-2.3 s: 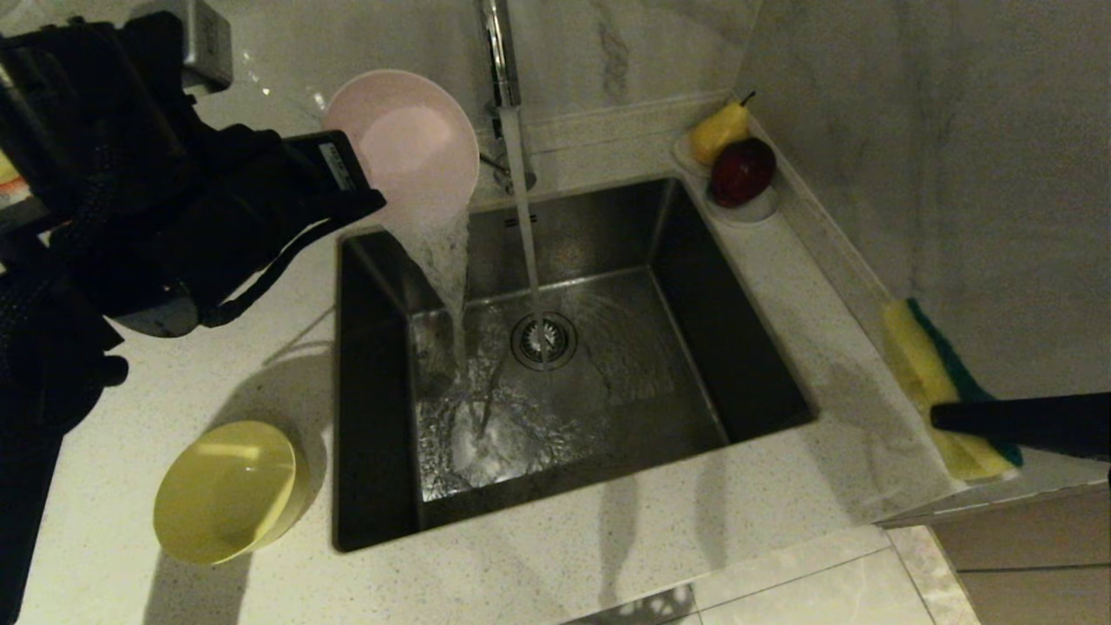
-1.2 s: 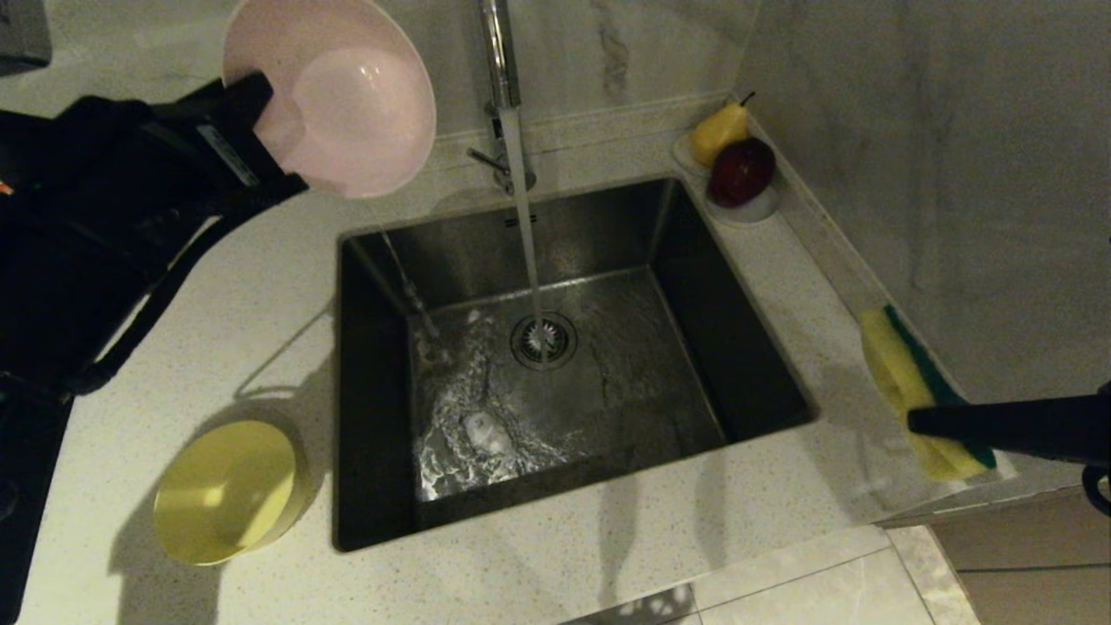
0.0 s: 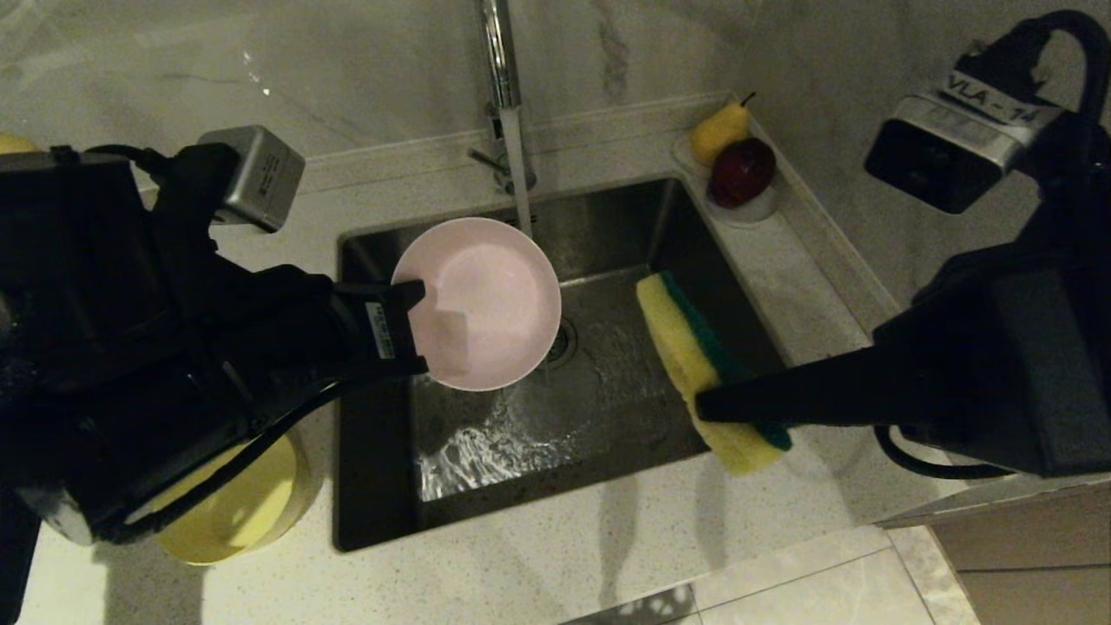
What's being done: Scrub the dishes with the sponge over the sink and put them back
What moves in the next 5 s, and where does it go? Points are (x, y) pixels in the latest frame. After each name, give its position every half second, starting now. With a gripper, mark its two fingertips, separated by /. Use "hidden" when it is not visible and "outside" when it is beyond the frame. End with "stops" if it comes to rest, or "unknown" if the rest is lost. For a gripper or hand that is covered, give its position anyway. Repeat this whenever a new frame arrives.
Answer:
pink bowl: (476, 304) (497, 304) (518, 305) (534, 308) (533, 319) (535, 324) (532, 308) (537, 307) (535, 305) (530, 301) (526, 298)
yellow and green sponge: (712, 373) (663, 361) (614, 348) (573, 332) (564, 312) (539, 357) (550, 369) (583, 329) (581, 320) (560, 334) (539, 349)
robot's left gripper: (425, 278)/(427, 278) (464, 270)/(465, 270) (489, 263)/(490, 264) (478, 277)/(480, 277) (475, 287)/(477, 288) (477, 289)/(478, 289) (473, 271)/(475, 271) (477, 275)/(478, 275) (479, 277)/(481, 277) (472, 274)/(474, 274) (469, 267)/(471, 267)
robot's right gripper: (720, 377)/(720, 378) (573, 370)/(575, 370) (546, 374)/(548, 374) (570, 331)/(571, 332) (559, 304)/(560, 305) (534, 358)/(535, 359) (541, 382)/(543, 382) (589, 329)/(591, 330) (582, 274)/(584, 275) (519, 289)/(521, 290) (520, 345)/(522, 346)

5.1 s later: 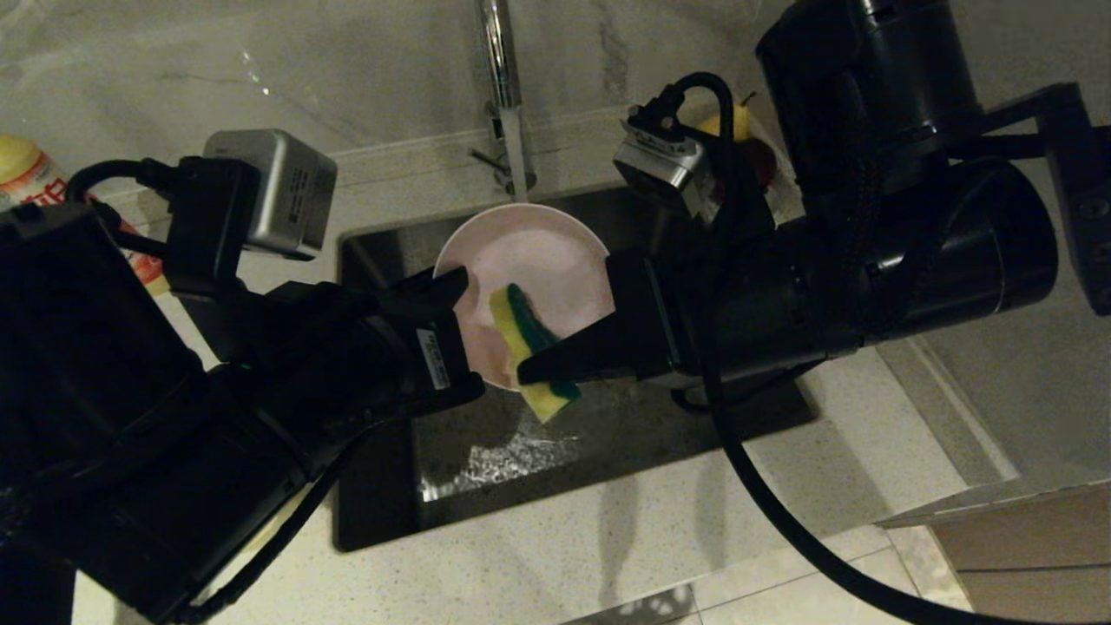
pink bowl: (524, 297) (524, 308) (521, 318) (526, 299) (530, 280) (529, 278) (527, 280) (524, 281) (488, 250) (444, 207) (399, 146)
yellow and green sponge: (533, 352) (586, 298) (677, 185) (732, 176) (767, 181) (767, 185) (766, 192) (768, 198) (770, 212) (768, 226) (766, 229)
robot's left gripper: (467, 266)/(469, 267) (464, 275)/(466, 275) (467, 296)/(468, 296) (466, 287)/(467, 287) (492, 287)/(493, 287) (492, 288)/(493, 288) (490, 290)/(491, 290) (485, 290)/(486, 289) (445, 258)/(446, 258) (398, 191)/(399, 191) (339, 124)/(341, 124)
robot's right gripper: (528, 351)/(530, 352) (581, 298)/(582, 299) (678, 173)/(679, 175) (780, 152)/(779, 155) (778, 167)/(778, 170) (778, 170)/(778, 172) (775, 178)/(775, 180) (780, 187)/(780, 189) (778, 199)/(779, 201) (775, 221)/(776, 223) (774, 223)/(774, 224)

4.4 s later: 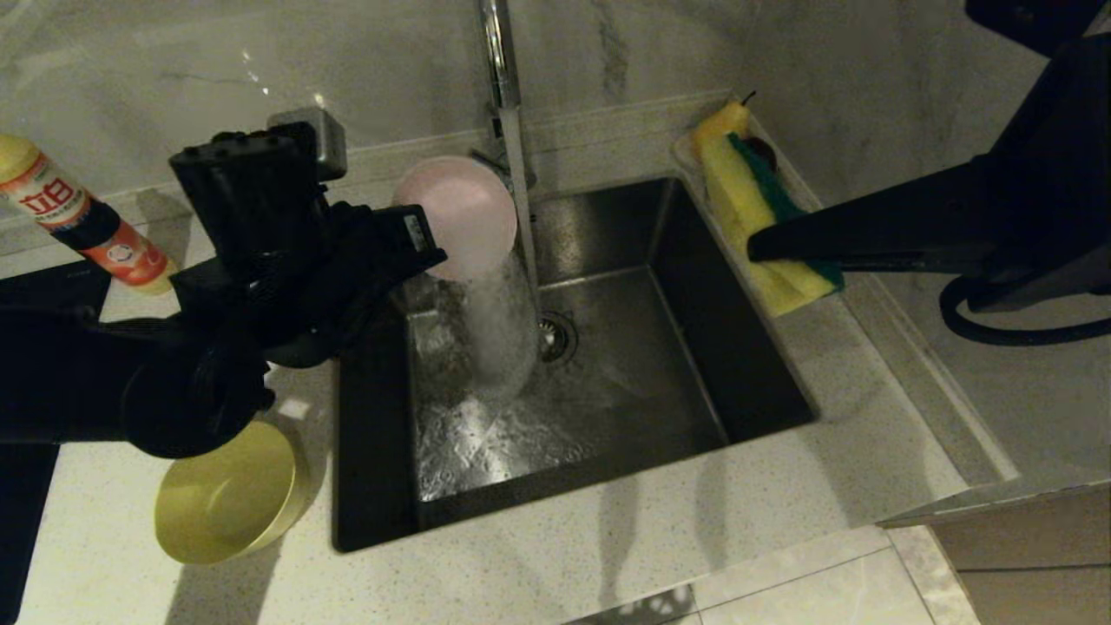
pink bowl: (453, 219) (408, 158) (390, 158) (379, 173) (301, 205) (174, 251) (153, 303) (155, 315) stops
yellow and green sponge: (769, 226) (766, 229) (764, 232) (762, 236) (769, 241) (766, 259) (763, 262) (769, 260) (775, 257) stops
robot's left gripper: (409, 204)/(410, 204) (349, 133)/(350, 133) (313, 103)/(315, 103) (315, 135)/(316, 135) (255, 199)/(256, 198) (79, 256)/(81, 255) (95, 331)/(96, 330) (105, 349)/(109, 345) (54, 333)/(102, 280) (10, 327)/(65, 277) (73, 387)/(75, 386)
robot's right gripper: (777, 217)/(777, 218) (774, 222)/(775, 224) (770, 222)/(770, 224) (769, 228)/(769, 229) (770, 234)/(771, 235) (767, 256)/(767, 257) (767, 256)/(768, 258) (771, 252)/(772, 253) (779, 250)/(779, 251) (777, 263)/(778, 264) (781, 260)/(782, 261)

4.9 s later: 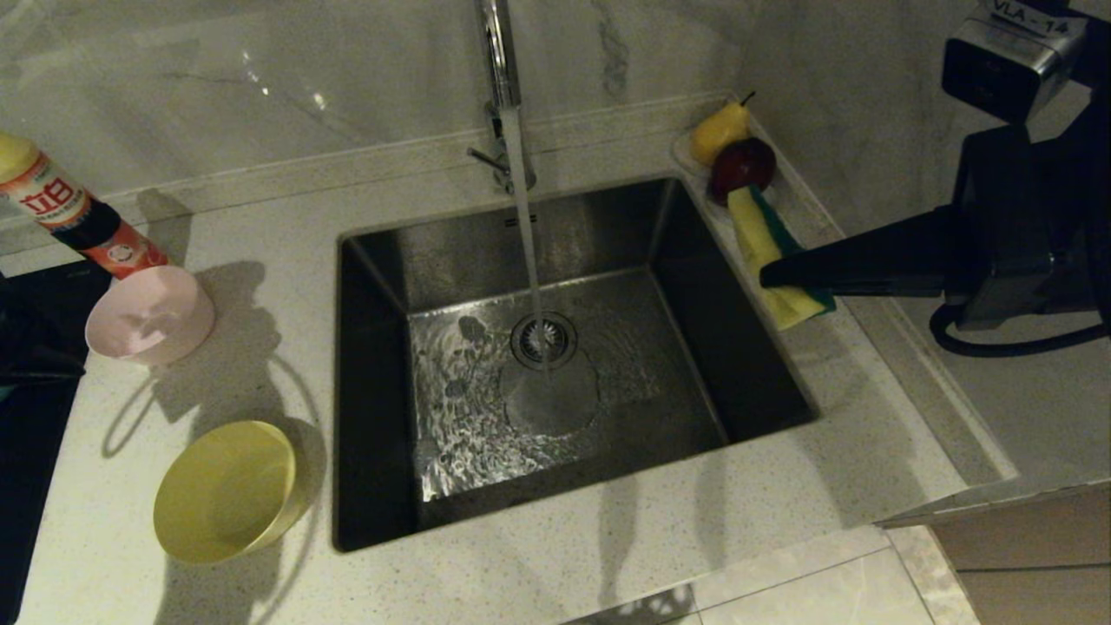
yellow bowl: (231, 493) (231, 493) (231, 493) (231, 493) (231, 493) (231, 493) (234, 466) (274, 396) (352, 303) (426, 273) (497, 286)
yellow and green sponge: (779, 259) (791, 261) (803, 264) (813, 267) (825, 275) (837, 281) (842, 290) (850, 300) (866, 312) (877, 318) (884, 322)
robot's left gripper: (62, 358)/(63, 357) (80, 446)/(133, 414) (93, 482)/(187, 433) (103, 492)/(212, 439) (114, 502)/(226, 446) (139, 504)/(235, 457) (188, 476)/(192, 474) (178, 428)/(180, 427) (273, 309)/(274, 308) (428, 299)/(428, 298) (478, 311)/(479, 311)
robot's right gripper: (780, 253)/(781, 255) (786, 267)/(786, 268) (796, 267)/(796, 268) (813, 262)/(814, 263) (828, 266)/(829, 267) (839, 278)/(839, 279) (843, 285)/(843, 286) (839, 294)/(840, 295) (862, 293)/(863, 294) (884, 318)/(885, 319) (885, 320)/(885, 321)

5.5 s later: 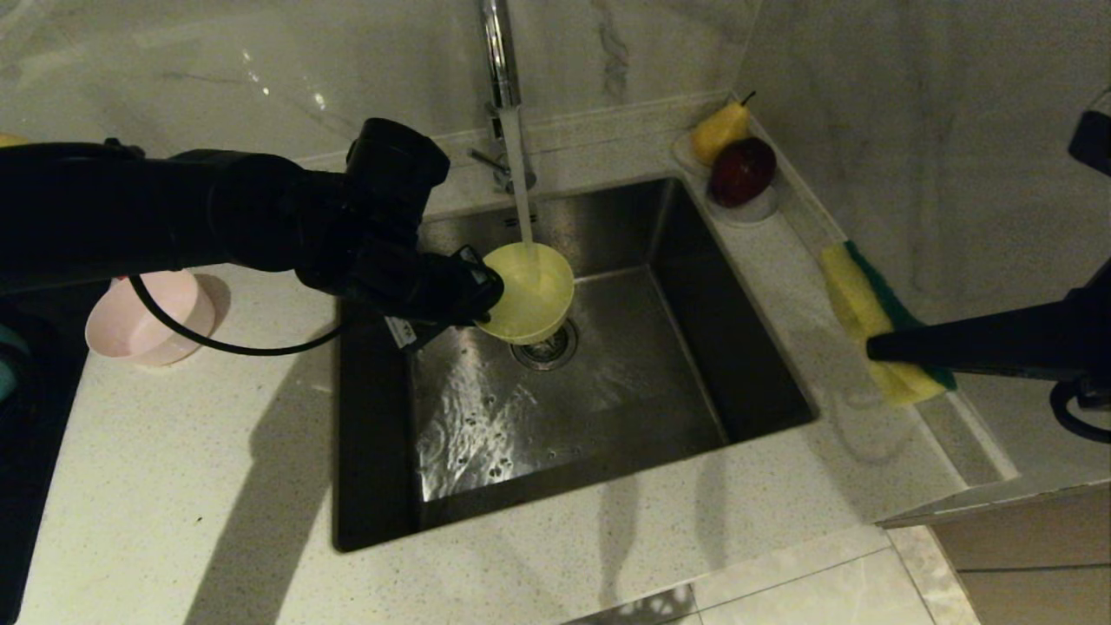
yellow bowl: (523, 293) (513, 311) (473, 279) (421, 181) (378, 117) (346, 94) (400, 157) (460, 227) (509, 235) (517, 230) (526, 243)
yellow and green sponge: (885, 325) (890, 325) (895, 331) (893, 330) (893, 328) (894, 323) (862, 304) (828, 284) (674, 279) (577, 309) (547, 311)
robot's left gripper: (491, 313)/(492, 313) (477, 328)/(478, 328) (429, 283)/(430, 283) (381, 185)/(382, 185) (328, 93)/(329, 93) (286, 68)/(288, 68) (305, 110)/(306, 110) (402, 210)/(403, 210) (458, 211)/(459, 211) (457, 215)/(458, 215) (469, 224)/(470, 224)
robot's right gripper: (886, 322)/(887, 323) (892, 321)/(892, 322) (895, 330)/(895, 331) (899, 326)/(899, 327) (895, 320)/(896, 320) (896, 320)/(897, 320) (901, 286)/(901, 287) (856, 274)/(855, 275) (685, 262)/(685, 263) (564, 302)/(566, 303) (536, 294)/(538, 294)

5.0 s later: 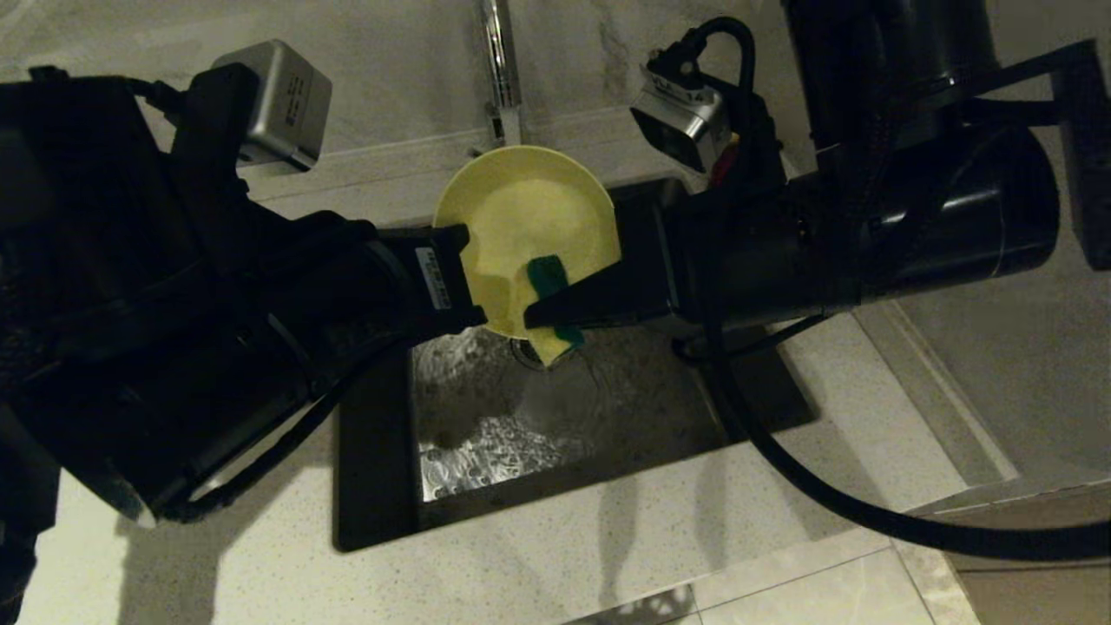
yellow bowl: (526, 243) (528, 269) (530, 274) (530, 273) (530, 273) (526, 267) (523, 262) (517, 266) (514, 271) (496, 255) (498, 264)
yellow and green sponge: (547, 311) (540, 279) (536, 271) (565, 270) (594, 269) (553, 286) (512, 302) (530, 271) (561, 241) (623, 231) (739, 179)
robot's left gripper: (469, 224)/(470, 224) (472, 250)/(473, 250) (471, 252)/(473, 252) (473, 264)/(474, 264) (473, 252)/(475, 252) (470, 231)/(471, 231) (469, 242)/(470, 242) (459, 247)/(460, 247) (455, 251)/(456, 251) (435, 231)/(436, 231) (443, 245)/(444, 245)
robot's right gripper: (536, 294)/(538, 294) (532, 268)/(534, 269) (531, 261)/(532, 262) (551, 226)/(553, 227) (590, 263)/(592, 264) (559, 309)/(561, 310) (500, 292)/(502, 292) (522, 245)/(524, 246) (557, 216)/(559, 217) (615, 237)/(616, 238) (744, 134)/(744, 136)

